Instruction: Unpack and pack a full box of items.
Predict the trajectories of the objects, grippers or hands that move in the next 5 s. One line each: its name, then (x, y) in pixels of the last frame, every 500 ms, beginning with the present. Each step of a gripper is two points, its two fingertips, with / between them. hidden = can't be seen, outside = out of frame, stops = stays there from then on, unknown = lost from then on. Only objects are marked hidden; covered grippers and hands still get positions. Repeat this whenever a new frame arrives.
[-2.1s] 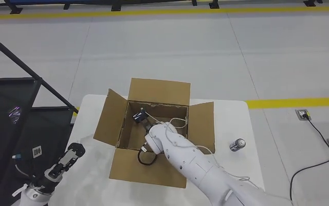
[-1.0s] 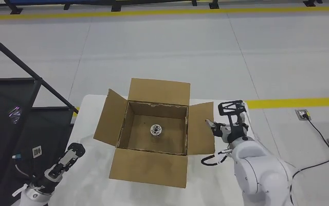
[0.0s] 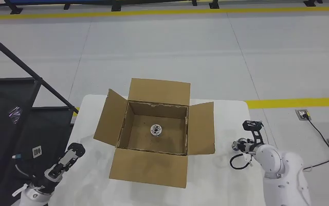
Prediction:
cylindrical metal part: (239, 145) (247, 125) (180, 124) (174, 128) (171, 130) (172, 130) (172, 130) (172, 130) (172, 130) hidden hidden
robot's left gripper: (81, 145)/(72, 152) (81, 145)/(72, 152) (81, 145)/(72, 152) (81, 145)/(72, 152) (81, 145)/(72, 152) (78, 138)/(73, 141) (99, 128)/(102, 129) (120, 132)/(128, 135) (131, 136)/(142, 139) (129, 136)/(139, 137) (111, 139)/(116, 141)
robot's right gripper: (232, 143)/(248, 144) (239, 123)/(248, 123) (172, 124)/(180, 120) (165, 131)/(172, 127) (161, 135)/(175, 125) (153, 131)/(179, 116) (158, 126)/(188, 113) (210, 114)/(226, 117) (191, 126)/(201, 120) (158, 132)/(172, 124) (153, 132)/(169, 123)

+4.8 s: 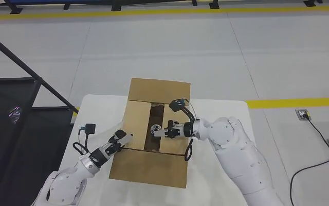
robot's left gripper: (124, 133)/(131, 135) (107, 163)/(109, 166) (123, 174)/(119, 182) (123, 166)/(114, 177) (116, 146)/(102, 152) (123, 133)/(123, 136) (132, 129)/(134, 130) (134, 125)/(139, 124) (119, 122)/(119, 123) (96, 131)/(91, 127) (103, 140)/(98, 130)
robot's right gripper: (154, 134)/(170, 126) (155, 128)/(170, 119) (173, 98)/(188, 99) (179, 86)/(195, 94) (180, 84)/(186, 92) (185, 86)/(184, 90) (173, 101)/(177, 105) (165, 113)/(171, 119) (169, 117)/(173, 124) stops

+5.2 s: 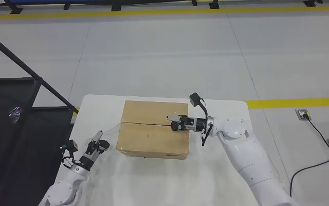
clear tape strip: (103, 133) (102, 133) (93, 125) (85, 118) (83, 114) (89, 111) (101, 108) (115, 107) (126, 111) (132, 113) (135, 113)
robot's left gripper: (105, 142)/(100, 131) (110, 134)/(102, 120) (102, 123)/(90, 112) (95, 115)/(81, 108) (95, 113)/(83, 108) (104, 111)/(99, 106) (117, 112)/(124, 108) (131, 113)/(143, 111) (138, 113)/(153, 112) (143, 113)/(158, 113) (146, 111)/(161, 111)

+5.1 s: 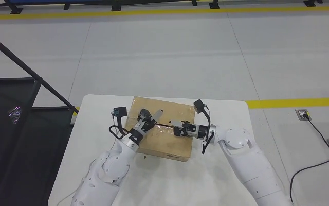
clear tape strip: (136, 113) (135, 112) (138, 112) (141, 111) (144, 112) (147, 115) (147, 115) (147, 114) (148, 115) stops
robot's left gripper: (146, 111)/(162, 111) (143, 109)/(156, 106) (146, 108)/(158, 106) (152, 108)/(166, 107) (158, 110)/(176, 111) (160, 111)/(179, 112) (163, 112)/(183, 115) (154, 113)/(174, 117) (148, 115)/(165, 118) (141, 118)/(155, 119) (126, 110)/(129, 106)
robot's right gripper: (171, 121)/(176, 129) (172, 120)/(176, 128) (174, 120)/(177, 128) (183, 126)/(183, 130) (193, 132)/(190, 134) (195, 132)/(192, 135) (196, 133)/(192, 135) (195, 131)/(192, 134) stops

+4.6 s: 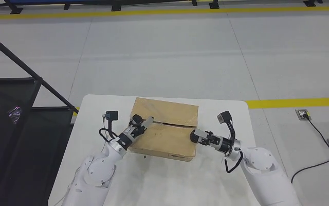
clear tape strip: (150, 116) (150, 116) (150, 116) (149, 115) (149, 114) (151, 112) (157, 112) (162, 114) (164, 116) stops
robot's left gripper: (139, 117)/(153, 118) (121, 111)/(121, 106) (129, 108)/(126, 97) (146, 112)/(153, 95) (149, 111)/(157, 94) (158, 105)/(164, 88) (167, 105)/(177, 91) (175, 109)/(187, 97) (177, 106)/(186, 95) (160, 103)/(165, 88) (170, 107)/(181, 95)
robot's right gripper: (195, 131)/(192, 134) (195, 129)/(194, 132) (199, 128)/(195, 127) (205, 127)/(200, 127) (207, 127)/(201, 127) (209, 129)/(202, 129) (211, 130)/(203, 130) (213, 131)/(205, 131) (214, 132)/(206, 131) (215, 131)/(206, 131) (219, 133)/(209, 133)

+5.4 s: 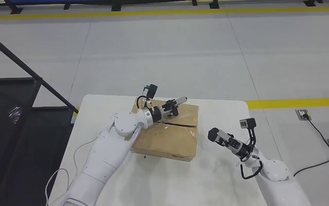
clear tape strip: (165, 117) (167, 124) (166, 123) (165, 123) stops
robot's left gripper: (175, 110)/(186, 98) (180, 118)/(193, 110) (174, 109)/(181, 99) (164, 111)/(167, 100) (168, 119)/(175, 110) (163, 116)/(167, 107) (143, 118)/(142, 107) (135, 119)/(130, 108) (128, 121)/(120, 111) (133, 121)/(126, 111) (139, 120)/(133, 109)
robot's right gripper: (219, 131)/(209, 132) (219, 131)/(209, 131) (216, 130)/(206, 130) (199, 109)/(192, 116) (186, 104)/(186, 117) (185, 114)/(187, 125) (174, 113)/(179, 125) (154, 114)/(163, 125) (140, 112)/(151, 122) (146, 114)/(157, 125) (165, 115)/(174, 126)

